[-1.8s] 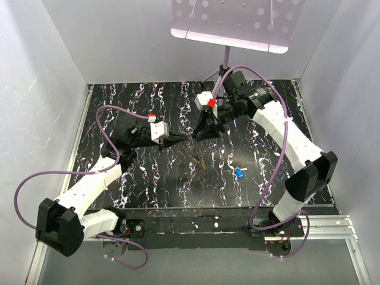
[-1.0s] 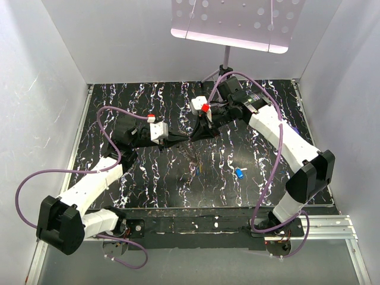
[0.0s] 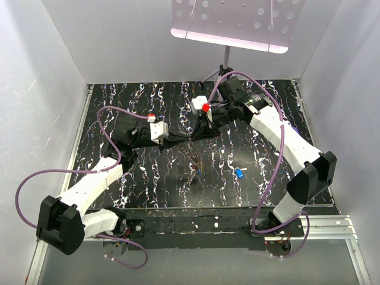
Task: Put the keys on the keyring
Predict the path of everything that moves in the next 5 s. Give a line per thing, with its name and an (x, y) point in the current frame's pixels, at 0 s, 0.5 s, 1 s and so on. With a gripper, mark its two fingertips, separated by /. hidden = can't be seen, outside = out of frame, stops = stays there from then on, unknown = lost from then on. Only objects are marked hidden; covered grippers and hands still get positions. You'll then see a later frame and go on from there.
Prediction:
wire keyring with coloured keys: (191, 153) (189, 154) (191, 153) (190, 154) (191, 155) (191, 155) (191, 155) (192, 155) (190, 155) (186, 157) (188, 161)
robot's left gripper: (189, 138)/(189, 139) (189, 137)/(189, 138) (180, 126)/(183, 140) (179, 132)/(181, 140) (185, 136)/(187, 143) (187, 137)/(188, 143) (188, 138)/(189, 143) (190, 140)/(190, 141) (188, 140)/(188, 141) (186, 147)/(186, 148) (186, 147)/(186, 148)
robot's right gripper: (191, 140)/(190, 139) (190, 139)/(190, 139) (191, 139)/(191, 139) (192, 141)/(192, 141) (191, 141)/(191, 141) (191, 141)/(191, 141) (191, 140)/(191, 140) (190, 140)/(190, 140) (194, 143)/(192, 133) (208, 145)/(205, 134) (214, 155)/(211, 142)

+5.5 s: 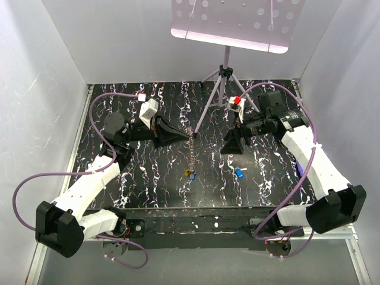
wire keyring with coloured keys: (191, 152) (188, 156) (186, 168) (187, 170) (184, 174) (184, 174) (185, 174) (185, 174) (185, 173) (187, 167) (191, 160)
key with light blue tag: (240, 172) (240, 172) (240, 172) (240, 172) (240, 172) (240, 172) (240, 172) (239, 173) (236, 163) (224, 155) (210, 148)
robot's left gripper: (189, 136)/(189, 137) (187, 141)/(187, 142) (185, 157)/(185, 158) (185, 161)/(185, 162) (184, 162)/(184, 163) (184, 163)/(184, 164) (184, 163)/(184, 164) (184, 163)/(184, 164) (185, 163)/(185, 164) (191, 143)/(191, 144) (193, 144)/(193, 145)
robot's right gripper: (220, 152)/(223, 140) (224, 159)/(228, 149) (234, 172)/(240, 161) (243, 163)/(248, 158) (236, 166)/(242, 162) (235, 168)/(238, 166) (235, 169)/(237, 168) (236, 169)/(236, 169) (237, 166)/(237, 166) (234, 130)/(234, 130) (209, 147)/(209, 147)

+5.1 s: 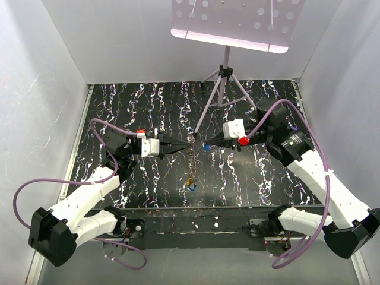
key with light blue tag: (207, 147) (203, 147) (200, 147) (198, 147) stops
robot's right gripper: (204, 143)/(204, 143) (201, 144)/(201, 144) (198, 143)/(198, 143) (198, 143)/(198, 143) (197, 142)/(197, 142) (196, 143)/(196, 143) (196, 143)/(196, 143) (196, 142)/(196, 142) (196, 143)/(196, 143) stops

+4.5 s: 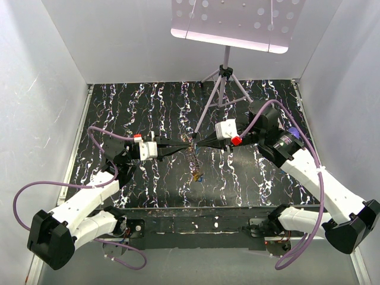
wire keyring with coloured keys: (192, 156) (192, 157) (191, 157) (191, 157) (192, 157) (192, 157) (192, 157) (190, 157) (191, 156) (192, 153) (190, 148)
key with light blue tag: (197, 148) (197, 148) (197, 148) (198, 148) (198, 149) (198, 149) (198, 150) (198, 149) (198, 147) (196, 143) (193, 138)
robot's left gripper: (191, 144)/(191, 145) (191, 144)/(191, 146) (191, 144)/(191, 145) (192, 144)/(192, 145) (192, 144)/(192, 145) (192, 144)/(192, 145) (192, 143)/(192, 144) (192, 142)/(192, 143) (192, 140)/(193, 141) (192, 136)/(192, 137) (190, 132)/(190, 133)
robot's right gripper: (195, 145)/(195, 145) (195, 145)/(195, 145) (194, 145)/(194, 145) (194, 145)/(194, 145) (194, 145)/(194, 145) (194, 146)/(194, 146) (194, 147)/(194, 147) (194, 146)/(194, 146) (194, 145)/(194, 145) (195, 142)/(195, 142) (194, 137)/(194, 137)

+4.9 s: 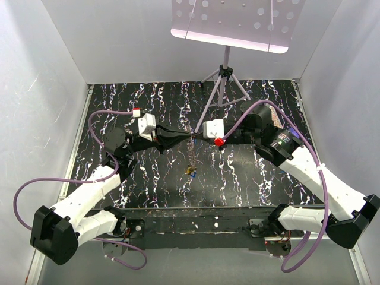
wire keyring with coloured keys: (191, 149) (188, 144) (192, 148) (192, 152) (204, 160) (211, 160) (215, 160) (215, 160) (214, 159) (214, 162) (215, 169)
key with light blue tag: (194, 140) (189, 131) (196, 138) (199, 144) (210, 151) (218, 152) (220, 154) (219, 154) (218, 153) (218, 156) (217, 161)
robot's left gripper: (190, 133)/(190, 134) (187, 128)/(187, 128) (190, 128)/(190, 129) (195, 136)/(195, 136) (209, 146)/(210, 147) (214, 144)/(214, 145) (215, 144)/(215, 144) (216, 143)/(216, 144) (217, 143)/(217, 143) (211, 139)/(214, 146) (199, 144)/(204, 149)
robot's right gripper: (194, 137)/(194, 137) (196, 149)/(196, 134) (209, 136)/(210, 123) (224, 133)/(227, 123) (224, 144)/(224, 141) (221, 142)/(221, 141) (219, 143)/(219, 141) (217, 145)/(217, 143) (217, 144)/(217, 144) (217, 147)/(217, 147) (216, 155)/(216, 155)

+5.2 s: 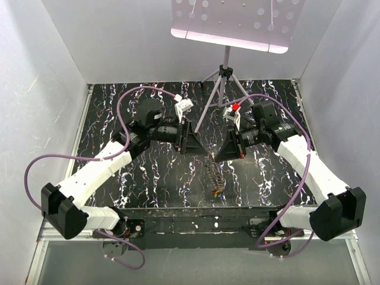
wire keyring with coloured keys: (215, 172) (214, 174) (211, 176) (212, 174) (214, 174) (207, 169) (209, 159) stops
key with light blue tag: (217, 164) (220, 166) (218, 168) (218, 167) (215, 167) (211, 163) (214, 150) (218, 150) stops
robot's left gripper: (204, 150)/(208, 153) (211, 158)/(215, 160) (213, 159)/(216, 160) (215, 160)/(215, 161) (211, 165)/(212, 165) (205, 151)/(206, 152) (208, 146)/(208, 146) (213, 147)/(213, 147) stops
robot's right gripper: (215, 159)/(215, 159) (214, 160)/(214, 160) (214, 160)/(214, 160) (214, 160)/(214, 160) (219, 157)/(218, 154) (222, 151)/(220, 145) (219, 140)/(218, 133) (220, 143)/(218, 137) (219, 144)/(218, 141) (218, 143)/(218, 143) (218, 145)/(218, 145)

